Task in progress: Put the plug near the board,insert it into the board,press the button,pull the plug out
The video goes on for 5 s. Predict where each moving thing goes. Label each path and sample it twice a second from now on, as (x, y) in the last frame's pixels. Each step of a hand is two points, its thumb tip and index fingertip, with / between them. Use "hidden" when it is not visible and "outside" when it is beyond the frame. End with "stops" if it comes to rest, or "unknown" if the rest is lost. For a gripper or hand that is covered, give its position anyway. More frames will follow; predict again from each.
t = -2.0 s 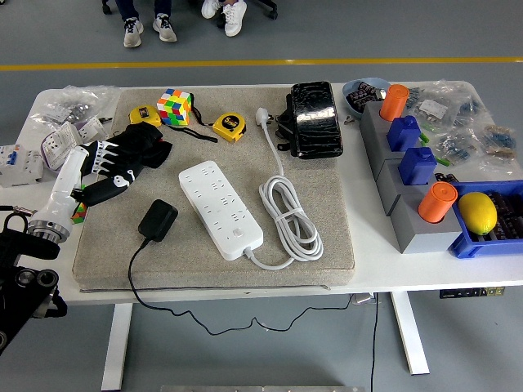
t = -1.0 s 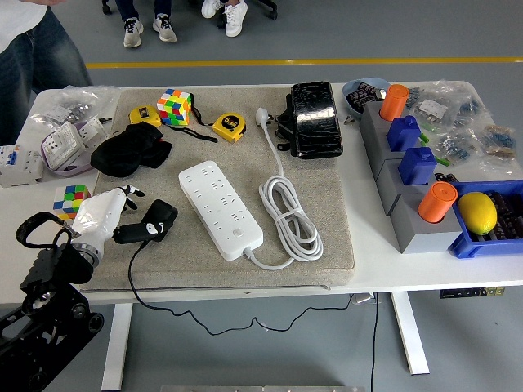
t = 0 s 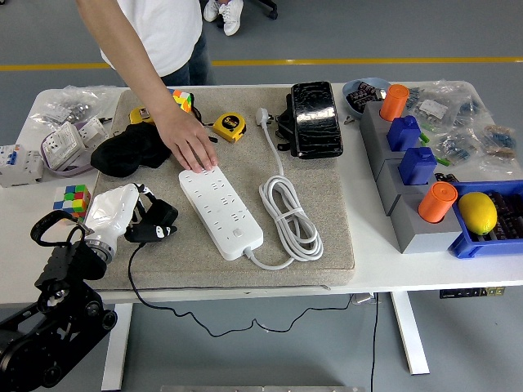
black power adapter plug: (159, 220) (178, 209) (197, 204) (198, 206) (194, 209) (192, 211) stops
white and black robot hand: (177, 229)/(156, 203) (194, 218)/(178, 190) (212, 214)/(199, 183) (212, 217)/(202, 186) (206, 220)/(197, 189) (201, 223)/(195, 192) (197, 226)/(194, 193) (196, 227)/(194, 193) (206, 220)/(195, 184) (203, 231)/(190, 188) (203, 242)/(191, 196)

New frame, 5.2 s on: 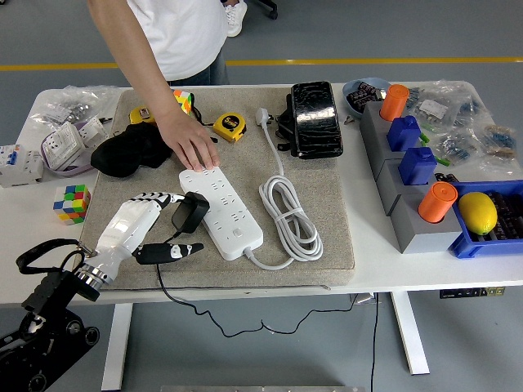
white and black robot hand: (203, 246)/(193, 199) (216, 242)/(206, 194) (225, 238)/(214, 191) (228, 227)/(216, 183) (245, 220)/(239, 177) (241, 262)/(252, 225) (228, 274)/(244, 230) (231, 263)/(245, 220) (233, 209)/(230, 186) (217, 179)/(206, 173) (214, 175)/(204, 167)
human hand on the left: (208, 141)/(218, 164) (211, 143)/(222, 168) (212, 144)/(222, 169) (205, 131)/(212, 154) (173, 79)/(172, 96) outside outside outside outside outside outside
human hand with wristwatch on the right: outside outside outside outside outside (165, 39)/(172, 48) (64, 44)/(74, 54) outside outside outside outside

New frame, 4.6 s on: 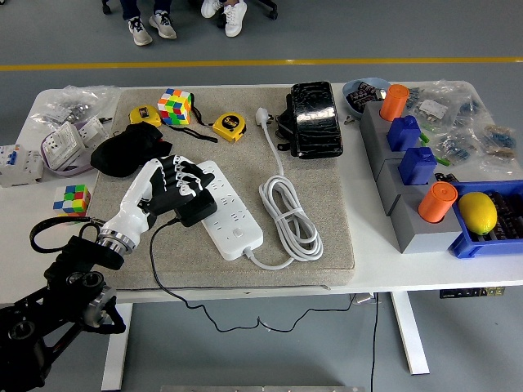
white and black robot hand: (214, 176)/(203, 171) (214, 175)/(204, 166) (237, 199)/(231, 175) (239, 236)/(243, 200) (222, 273)/(239, 230) (229, 263)/(244, 221) (233, 226)/(235, 188) (218, 205)/(208, 169) (212, 216)/(200, 181) (210, 221)/(199, 188) (203, 214)/(191, 183)
human hand with wristwatch on the right: outside outside outside outside (77, 92)/(106, 90) (163, 170)/(204, 155) (176, 185)/(220, 165) stops

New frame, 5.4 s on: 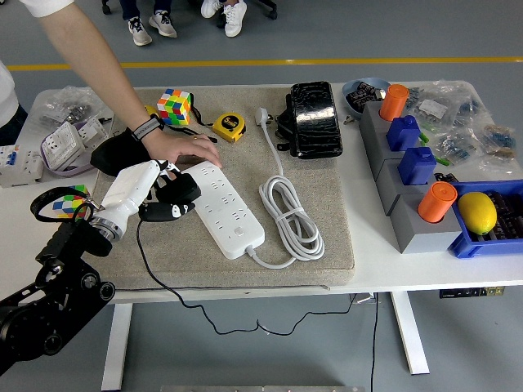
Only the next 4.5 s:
black power adapter plug: (178, 191) (161, 208) (163, 215) stops
white and black robot hand: (195, 205)/(181, 175) (176, 220)/(163, 191) (188, 200)/(169, 168) (169, 163)/(156, 141) (148, 149)/(138, 132) (137, 145)/(127, 130) (137, 146)/(128, 132) (137, 147)/(128, 134) (135, 144)/(126, 131) (134, 140)/(123, 127)
human hand with wristwatch on the right: (175, 181)/(221, 167) (98, 99)/(119, 114) outside outside outside outside outside outside outside outside

